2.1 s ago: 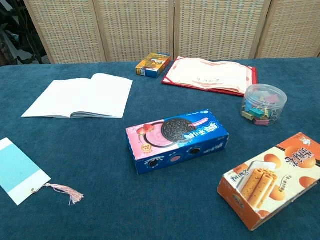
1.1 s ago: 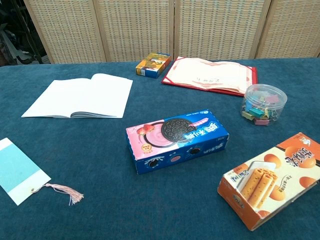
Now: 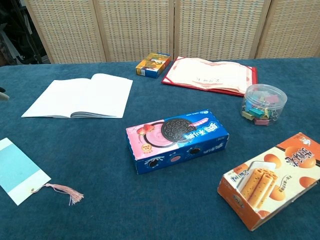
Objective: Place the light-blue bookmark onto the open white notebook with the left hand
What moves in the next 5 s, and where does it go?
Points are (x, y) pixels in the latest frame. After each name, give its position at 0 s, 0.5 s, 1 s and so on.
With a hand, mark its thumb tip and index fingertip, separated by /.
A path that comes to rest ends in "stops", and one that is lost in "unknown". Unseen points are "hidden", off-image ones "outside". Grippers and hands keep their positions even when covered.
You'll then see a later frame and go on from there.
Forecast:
light-blue bookmark with pink tassel: (14, 169) (14, 169) (14, 169) (14, 169) (14, 169) (14, 169) (14, 169) (13, 169) (13, 169) (13, 163) (12, 143)
left robot hand: (0, 122)/(9, 98) (0, 149)/(26, 127) (0, 160)/(32, 139) (0, 166)/(30, 147) (0, 169)/(29, 149) (0, 170)/(29, 152) (0, 169)/(28, 151) (0, 167)/(25, 151) (0, 166)/(23, 151) (0, 161)/(23, 146) (0, 141)/(21, 126)

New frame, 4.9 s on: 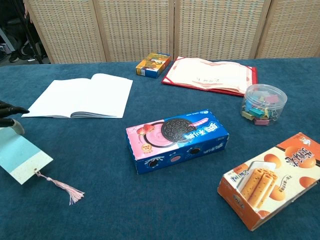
light-blue bookmark with pink tassel: (13, 151) (8, 115) (7, 95) (19, 81) (34, 80) (41, 77) (42, 78) (49, 79) (57, 83) (68, 95) (70, 98)
left robot hand: (0, 149)/(22, 134) (0, 117)/(14, 102) (0, 100)/(6, 87) (2, 90)/(14, 77) (26, 89)/(32, 77) (36, 86)/(37, 76) (39, 87)/(37, 78) (46, 88)/(43, 80) (52, 87)/(48, 80) (56, 87)/(50, 79) (54, 83)/(51, 77)

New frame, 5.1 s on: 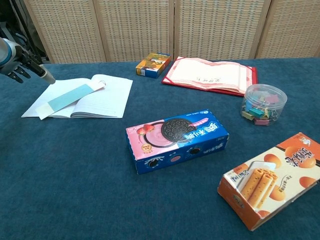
light-blue bookmark with pink tassel: (70, 98) (70, 98) (70, 98) (70, 98) (70, 98) (70, 98) (70, 98) (70, 98) (70, 98) (68, 98) (59, 99)
left robot hand: (54, 83)/(50, 76) (52, 76)/(55, 67) (25, 73)/(41, 56) (9, 72)/(38, 62) (16, 72)/(47, 68) (31, 69)/(59, 69) (49, 72)/(74, 74) (63, 78)/(84, 80) (73, 81)/(91, 84) (75, 87)/(93, 89) (65, 86)/(82, 89)

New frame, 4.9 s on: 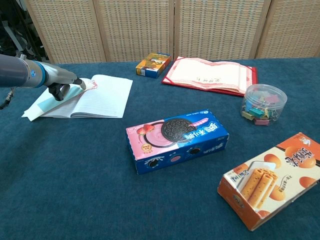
light-blue bookmark with pink tassel: (61, 98) (53, 100) (53, 100) (53, 100) (53, 100) (53, 100) (53, 100) (53, 100) (53, 100) (57, 98) (62, 96)
left robot hand: (67, 86)/(85, 89) (56, 87)/(73, 89) (48, 89)/(65, 91) (49, 84)/(67, 87) (15, 81)/(47, 83) (1, 92)/(27, 93) (0, 104)/(23, 105) (0, 112)/(24, 114) (1, 114)/(29, 116) (7, 113)/(34, 115) (17, 112)/(43, 113)

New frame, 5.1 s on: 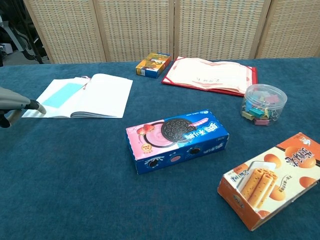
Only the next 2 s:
light-blue bookmark with pink tassel: (63, 95) (68, 95) stops
left robot hand: (19, 112)/(45, 113) (31, 112)/(56, 113) (38, 114)/(65, 115) (37, 99)/(62, 91) (10, 106)/(42, 55)

